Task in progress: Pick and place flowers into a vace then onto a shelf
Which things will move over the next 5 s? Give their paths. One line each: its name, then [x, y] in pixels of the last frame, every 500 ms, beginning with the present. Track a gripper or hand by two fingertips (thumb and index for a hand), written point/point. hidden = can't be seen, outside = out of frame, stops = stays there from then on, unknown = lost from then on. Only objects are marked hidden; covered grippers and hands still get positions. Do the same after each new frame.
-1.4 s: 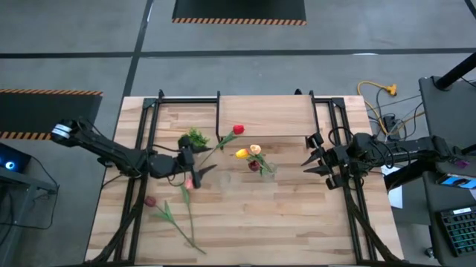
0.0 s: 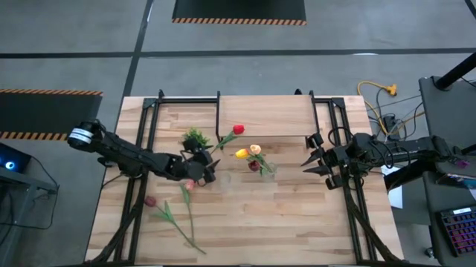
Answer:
red tulip: [223, 143] [223, 143] [223, 143] [223, 143] [223, 143] [222, 142] [225, 149] [230, 162] [236, 174] stops
robot's left gripper: [214, 147]/[220, 159] [216, 142]/[223, 154] [218, 142]/[224, 153] [219, 144]/[223, 151] [219, 141]/[219, 142] [215, 135]/[215, 135] [222, 148]/[222, 148] [228, 158]/[228, 158] [235, 171]/[235, 171] stops

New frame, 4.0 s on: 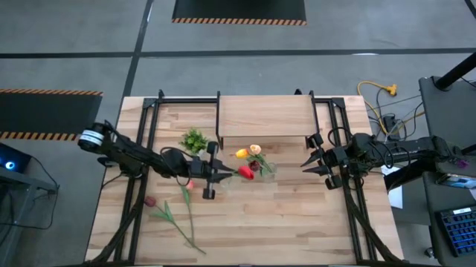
robot's left gripper: [235, 171]/[235, 171] [235, 171]/[235, 171] [234, 172]/[234, 172] [233, 175]/[233, 175] [233, 175]/[233, 176] [234, 176]/[234, 177] [235, 177]/[234, 178] [235, 177]/[235, 179] [235, 170]/[234, 182] [231, 166]/[230, 179] [217, 161]/[215, 172]

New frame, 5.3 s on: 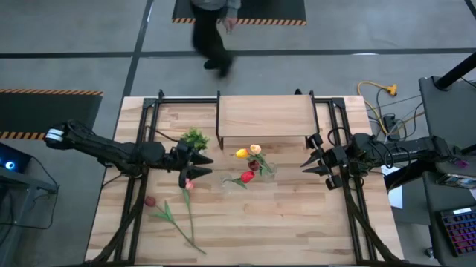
pink tulip: [189, 207] [189, 207] [189, 207] [189, 207] [187, 207] [178, 205] [180, 198] [188, 180] [199, 170] [206, 163] [212, 161]
passer-by's hand: [225, 27]/[228, 33] [150, 89]/[154, 95] [76, 150]/[81, 157] [1, 211]/[7, 219] outside outside outside outside outside outside outside
robot's left gripper: [212, 160]/[211, 169] [203, 161]/[207, 167] [185, 175]/[193, 179] [180, 193]/[189, 198] [181, 194]/[189, 200] [184, 199]/[186, 201] [189, 197]/[189, 197] [198, 175]/[198, 175] [202, 166]/[202, 166] [209, 159]/[209, 159] [208, 150]/[208, 150]

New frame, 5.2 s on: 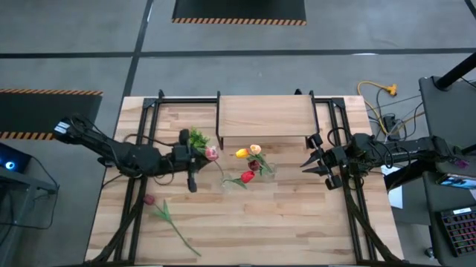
pink tulip: [214, 162] [225, 171] [231, 177] [228, 178] [226, 179] [228, 182] stops
robot's left gripper: [212, 151]/[212, 151] [226, 164]/[226, 164] [233, 173]/[233, 173] [233, 172]/[234, 175] [225, 163]/[227, 177] [223, 166]/[224, 187] [219, 166]/[220, 186] [199, 166]/[206, 179] [181, 188]/[196, 191] [174, 199]/[191, 201] [164, 204]/[182, 203]

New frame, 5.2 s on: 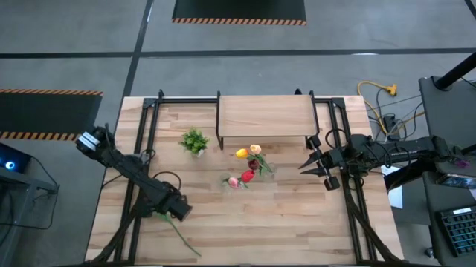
dark purple tulip: [169, 221] [169, 221] [169, 221] [169, 221] [169, 222] [167, 221] [166, 222] [170, 222] [171, 218] [172, 213] [174, 205]
robot's left gripper: [155, 214]/[174, 212] [159, 217]/[177, 215] [162, 216]/[176, 216] [163, 215]/[170, 215] [161, 219]/[168, 219] [167, 219]/[168, 219] [172, 215]/[172, 215] [168, 213]/[173, 216] [168, 212]/[177, 214] [169, 214]/[178, 215] [179, 212]/[180, 212]

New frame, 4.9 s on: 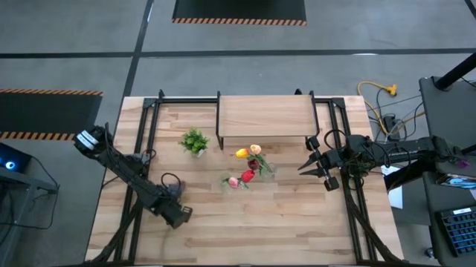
dark purple tulip: [172, 209] [185, 186] [195, 167] [201, 168] [212, 171] [216, 168] [219, 165] [224, 167] [229, 168] stops
robot's left gripper: [175, 213]/[178, 214] [194, 194]/[194, 194] [199, 163]/[199, 163] [203, 165]/[203, 165] [217, 173]/[217, 173] [219, 167]/[219, 167] [219, 162]/[222, 171] [201, 165]/[200, 178] [190, 156]/[190, 160] [183, 157]/[183, 158] [183, 157]/[183, 157]
robot's right gripper: [299, 173]/[298, 171] [299, 173]/[298, 171] [300, 173]/[299, 170] [300, 173]/[299, 170] [300, 172]/[299, 170] [300, 173]/[299, 170] [300, 173]/[299, 170] [300, 172]/[299, 170] [297, 166]/[296, 164] [282, 173]/[280, 163] [274, 175]/[273, 162]

